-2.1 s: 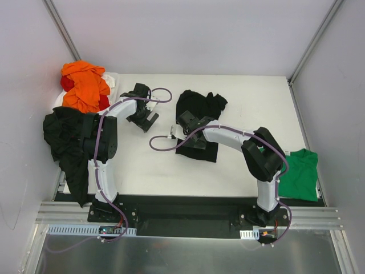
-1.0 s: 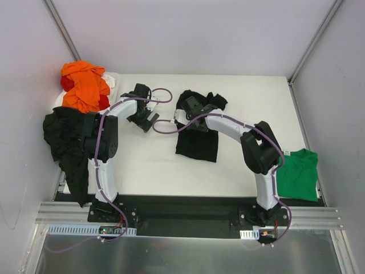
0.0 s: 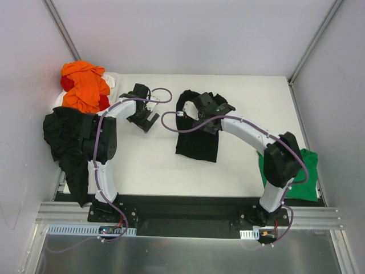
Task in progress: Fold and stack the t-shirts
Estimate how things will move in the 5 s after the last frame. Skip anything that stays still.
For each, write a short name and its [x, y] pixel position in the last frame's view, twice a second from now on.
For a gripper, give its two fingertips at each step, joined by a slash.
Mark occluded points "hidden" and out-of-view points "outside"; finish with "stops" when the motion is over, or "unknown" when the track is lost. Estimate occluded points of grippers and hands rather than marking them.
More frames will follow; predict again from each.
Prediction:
black t-shirt: [199, 125] [199, 125] [199, 125] [199, 125] [199, 125] [199, 125] [199, 126] [199, 128] [192, 153] [193, 139] [193, 137]
robot's right gripper: [213, 127]/[217, 114] [201, 157]/[203, 145] [198, 165]/[200, 148] [199, 166]/[201, 148] [199, 161]/[201, 143] [199, 159]/[202, 141] [199, 155]/[201, 147] [199, 153]/[200, 152] [195, 183]/[195, 182] [192, 147]/[192, 146] [199, 126]/[199, 125]

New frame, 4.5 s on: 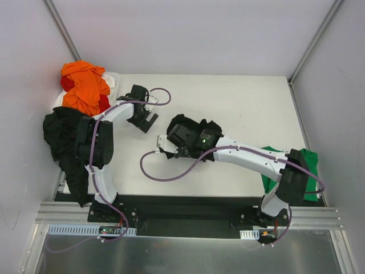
black t-shirt: [193, 139] [193, 137] [193, 135] [193, 134] [193, 133] stops
robot's left gripper: [131, 121]/[146, 131] [131, 121]/[146, 131] [131, 121]/[146, 132] [131, 122]/[146, 132] [131, 122]/[146, 132] [131, 122]/[146, 132] [131, 120]/[146, 130] [130, 117]/[145, 127] [127, 113]/[142, 124] [120, 108]/[136, 118] [123, 109]/[139, 119]
robot's right gripper: [192, 147]/[192, 146] [199, 126]/[199, 125] [196, 125]/[196, 124] [196, 126]/[197, 122] [197, 124]/[199, 110] [200, 117]/[202, 103] [200, 117]/[203, 102] [198, 133]/[202, 116] [194, 134]/[200, 118] [196, 137]/[202, 122] [202, 127]/[210, 111]

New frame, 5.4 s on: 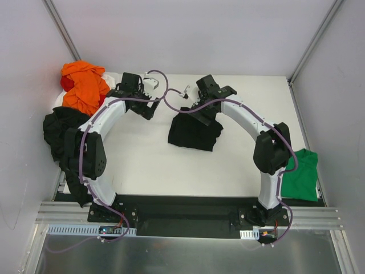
black t-shirt: [194, 131] [194, 131] [194, 131] [194, 131] [194, 131] [194, 131] [194, 131] [194, 131] [192, 131] [190, 133] [204, 137]
robot's left gripper: [138, 106]/[153, 116] [140, 106]/[155, 115] [145, 106]/[160, 115] [164, 112]/[177, 124] [165, 106]/[177, 121] [177, 106]/[187, 123] [175, 120]/[184, 136] [173, 124]/[183, 139] [174, 125]/[183, 140] [171, 123]/[181, 138] [161, 107]/[173, 122]
robot's right gripper: [205, 121]/[215, 105] [200, 142]/[207, 126] [205, 139]/[215, 124] [220, 139]/[234, 129] [219, 139]/[231, 138] [217, 129]/[226, 133] [216, 127]/[224, 132] [210, 125]/[218, 131] [202, 129]/[209, 134] [204, 137]/[204, 137] [216, 138]/[217, 138]

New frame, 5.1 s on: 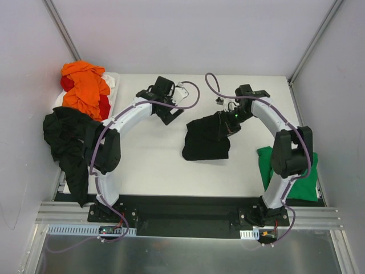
black t-shirt: [207, 138] [223, 147] [250, 153] [269, 162] [282, 168] [296, 171] [307, 176] [314, 181] [315, 181] [311, 182] [311, 182]
green t-shirt: [289, 173] [289, 173] [289, 173] [291, 174] [296, 176] [303, 179] [308, 182] stops
robot's left gripper: [158, 105]/[170, 120] [152, 106]/[164, 121] [151, 110]/[163, 125] [150, 114]/[162, 129] [150, 116]/[162, 131] stops
robot's right gripper: [218, 139]/[219, 139] [236, 148]/[236, 148] [262, 157]/[262, 157] [282, 165]/[282, 165] [298, 174]/[299, 174] [314, 175]/[315, 175] [329, 183]/[330, 183] [338, 186]/[339, 187] [332, 185]/[343, 186] [319, 178]/[343, 179] [298, 182]/[319, 181]

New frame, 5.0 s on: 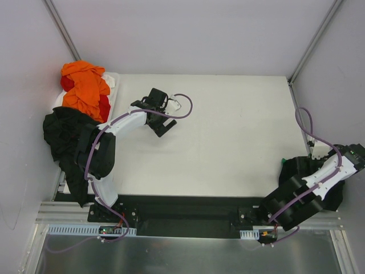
black t-shirt: [311, 182] [311, 182] [310, 183] [306, 180] stops
robot's left gripper: [151, 119]/[162, 133] [151, 119]/[162, 133] [151, 119]/[162, 133] [151, 119]/[162, 133] [150, 119]/[162, 134] [150, 119]/[162, 134] [150, 119]/[162, 134] [150, 120]/[162, 133] [127, 115]/[144, 122] [118, 115]/[137, 123] [112, 112]/[133, 119]
robot's right gripper: [297, 182]/[319, 182] [295, 186]/[315, 186] [295, 186]/[313, 185] [288, 182]/[306, 179] [283, 181]/[300, 176] [281, 178]/[299, 173] [280, 181]/[299, 174] [279, 177]/[298, 169] [250, 147]/[267, 136] [229, 136]/[244, 123] [231, 135]/[247, 123]

